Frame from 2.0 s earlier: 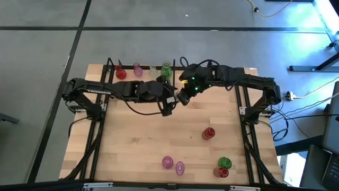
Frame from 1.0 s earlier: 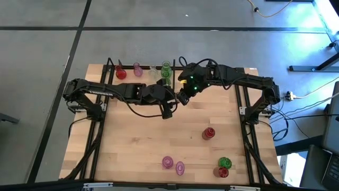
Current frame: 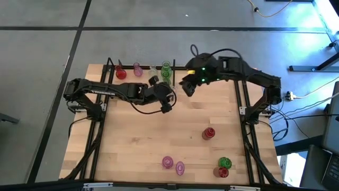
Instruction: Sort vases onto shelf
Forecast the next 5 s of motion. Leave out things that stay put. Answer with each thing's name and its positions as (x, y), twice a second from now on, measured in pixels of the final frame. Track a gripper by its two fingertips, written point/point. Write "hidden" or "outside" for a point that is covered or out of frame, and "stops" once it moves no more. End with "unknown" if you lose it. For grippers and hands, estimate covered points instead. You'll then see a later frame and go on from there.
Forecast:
clear glass vase: (171, 93) (153, 90) (146, 91) (150, 92) (153, 91) (153, 89) stops
robot's left gripper: (169, 88)/(172, 94) (152, 83)/(156, 86) (144, 86)/(148, 88) (151, 87)/(155, 90) (151, 86)/(155, 89) (151, 83)/(155, 86) (151, 83)/(156, 86) stops
robot's right gripper: (180, 84)/(182, 81) (198, 77)/(201, 73) (200, 79)/(203, 75) stops

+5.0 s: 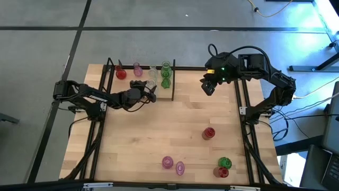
red cylindrical glass vase: (208, 134) (208, 134) (208, 134) (208, 134) (208, 134) (208, 134) (208, 134) (208, 134) (208, 134) (205, 133) (199, 131)
robot's left gripper: (149, 81)/(157, 86) (149, 83)/(157, 87) (147, 84)/(156, 88) (147, 87)/(155, 92) (149, 95)/(154, 103) (140, 101)/(143, 111) (136, 100)/(139, 110) (136, 100)/(138, 110) (136, 100)/(138, 110) (136, 97)/(139, 107) (136, 97)/(139, 107)
robot's right gripper: (201, 81)/(204, 77) (201, 81)/(204, 77) (201, 81)/(204, 77) (201, 81)/(204, 78) (200, 81)/(203, 77) (209, 112)/(212, 108) (211, 128)/(214, 125) (212, 129)/(216, 127) (212, 132)/(215, 130) (206, 132)/(210, 130) (202, 128)/(203, 128)

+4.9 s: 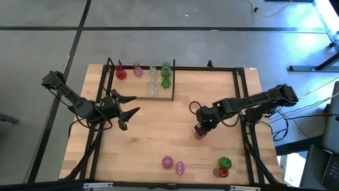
red cylindrical glass vase: (201, 133) (193, 126) (184, 116) (172, 112) (166, 114) (163, 115) (163, 116) stops
robot's left gripper: (136, 97)/(139, 107) (137, 99)/(139, 109) (147, 99)/(149, 110) (162, 105)/(163, 115) (163, 107)/(164, 117) (164, 108)/(165, 119) (166, 106)/(168, 117) (166, 107)/(168, 117) (168, 111)/(169, 118) (169, 113)/(169, 118) (167, 112)/(167, 116)
robot's right gripper: (203, 129)/(204, 129) (197, 123)/(197, 123) (190, 113)/(190, 113) (179, 109)/(179, 109) (172, 110)/(172, 110) (171, 111)/(171, 111) (169, 112)/(169, 112) (167, 113)/(167, 113) (168, 113)/(168, 113) (168, 113)/(168, 113) (166, 111)/(167, 109)

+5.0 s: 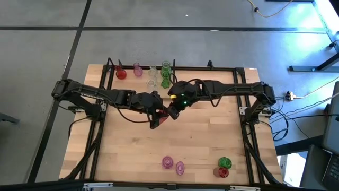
red cylindrical glass vase: (161, 117) (157, 113) (135, 90) (129, 91) (122, 88) (121, 86) (121, 86) (122, 85) (122, 80) stops
robot's left gripper: (167, 112)/(167, 116) (161, 110)/(162, 113) (137, 83)/(140, 85) (125, 84)/(128, 85) (119, 81)/(123, 81) (114, 77)/(118, 77) (114, 78)/(118, 78) (115, 77)/(119, 77) (118, 68)/(122, 68) (119, 69)/(123, 69) (116, 68)/(120, 67)
robot's right gripper: (166, 111)/(167, 109) (172, 97)/(173, 96) (184, 93)/(185, 91) (187, 92)/(188, 91) (189, 93)/(190, 92) stops

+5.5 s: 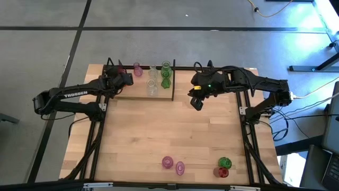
robot's left gripper: (117, 72)/(121, 71) (117, 74)/(122, 74) (118, 74)/(122, 74) (119, 76)/(124, 76) (119, 76)/(124, 77) (118, 76)/(123, 76) (116, 75)/(124, 75) (118, 72)/(125, 73) (126, 72)/(131, 75) (135, 82)/(137, 85) (138, 91)/(138, 91)
robot's right gripper: (189, 94)/(190, 92) (188, 95)/(189, 93) (188, 95)/(189, 93) (188, 95)/(189, 93) (188, 96)/(189, 94) (188, 97)/(189, 95) (188, 99)/(189, 97) (188, 99)/(189, 97) (188, 95)/(189, 94) (183, 87)/(184, 85) (182, 84)/(184, 82)

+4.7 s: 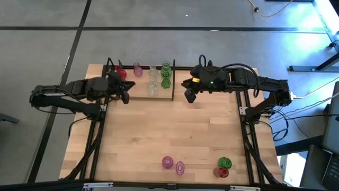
robot's left gripper: (134, 83)/(135, 84) (142, 96)/(142, 96) (132, 99)/(132, 99) (127, 95)/(127, 95) (127, 91)/(127, 91) (127, 88)/(127, 88) (125, 85)/(125, 85) (128, 83)/(128, 83) (125, 86)/(125, 86) (119, 88)/(119, 88) (121, 86)/(121, 86)

